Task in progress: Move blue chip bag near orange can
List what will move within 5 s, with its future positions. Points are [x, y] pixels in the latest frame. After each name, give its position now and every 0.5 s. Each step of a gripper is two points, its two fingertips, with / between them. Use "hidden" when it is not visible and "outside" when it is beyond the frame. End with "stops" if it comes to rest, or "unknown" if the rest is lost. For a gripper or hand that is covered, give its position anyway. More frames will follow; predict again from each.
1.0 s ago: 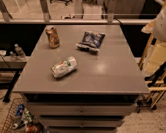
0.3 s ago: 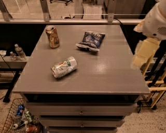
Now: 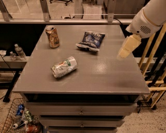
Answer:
blue chip bag: [91, 41] [91, 41] [91, 41] [91, 41] [91, 41] [91, 41] [91, 41] [91, 42] [90, 43] [87, 41] [83, 38]
robot gripper: [119, 59]/[121, 51] [115, 58]/[117, 50] [103, 54]/[105, 44] [92, 54]/[96, 42] [81, 53]/[87, 40] [73, 53]/[80, 39] [75, 53]/[82, 39] [78, 53]/[85, 39] [80, 51]/[85, 41] [81, 45]/[83, 41] [79, 37]/[81, 35]

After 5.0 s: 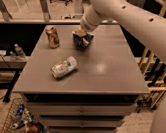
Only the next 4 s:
blue chip bag: [83, 38] [80, 37] [73, 35] [65, 36] [62, 38] [61, 39] [61, 39] [61, 41] [61, 42]
orange can: [53, 37] [53, 37] [53, 37] [51, 37] [46, 38] [46, 38] stops
robot gripper: [79, 37]/[81, 35] [76, 36]/[78, 34] [69, 33]/[71, 31] [62, 34]/[64, 31] [59, 37]/[61, 35] [58, 37]/[60, 35] [58, 38]/[60, 35] [56, 43]/[61, 35] [54, 49]/[61, 35]

